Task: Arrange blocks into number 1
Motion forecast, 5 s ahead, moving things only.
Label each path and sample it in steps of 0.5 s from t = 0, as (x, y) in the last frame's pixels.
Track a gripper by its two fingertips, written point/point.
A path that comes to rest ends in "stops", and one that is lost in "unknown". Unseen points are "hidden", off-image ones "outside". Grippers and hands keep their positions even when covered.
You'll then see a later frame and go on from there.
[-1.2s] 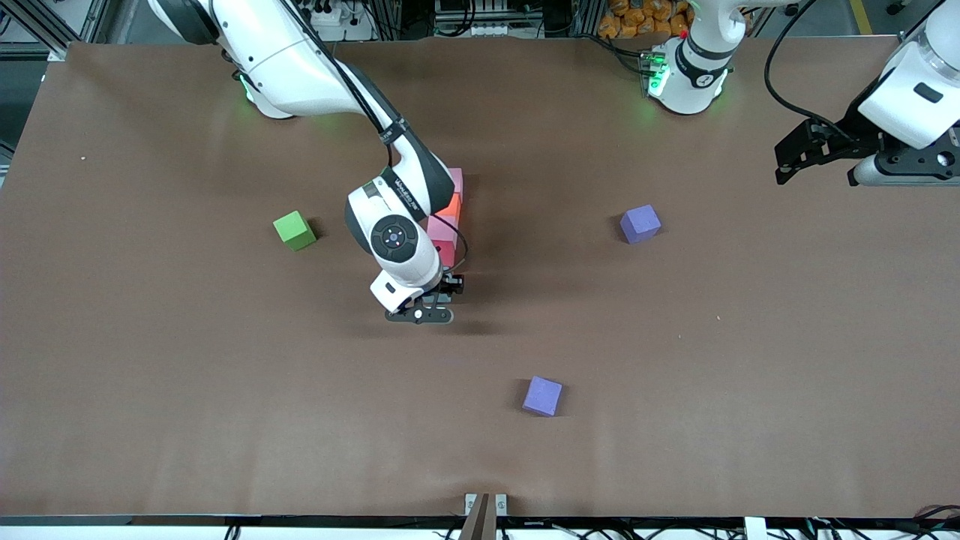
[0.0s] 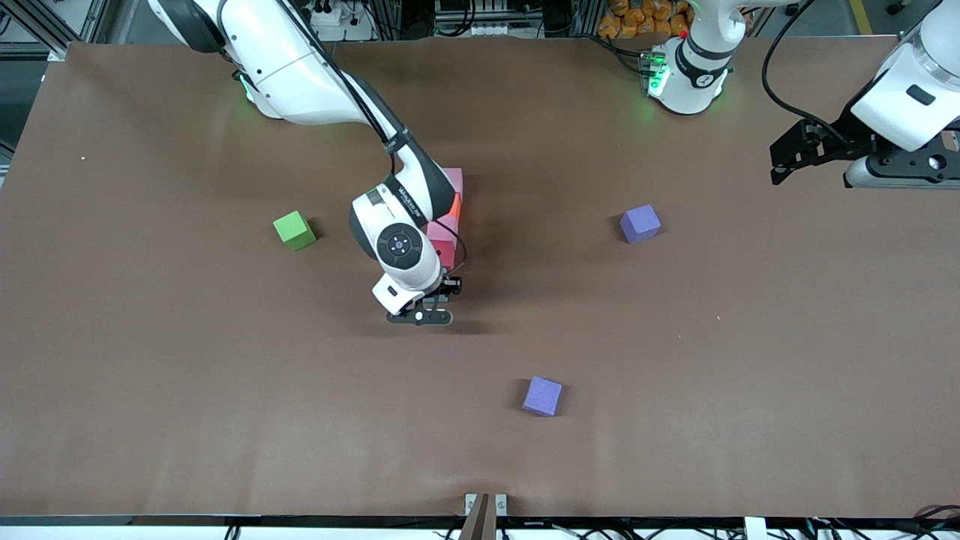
robot's right gripper: (422, 292)/(444, 292) (422, 293)/(445, 293) (423, 294)/(447, 295) (418, 300)/(457, 300) (363, 304)/(408, 310) (206, 279)/(259, 280) (118, 235)/(174, 242) (51, 188)/(114, 188) (52, 192)/(115, 190) (32, 194)/(94, 195) (32, 195)/(94, 197)

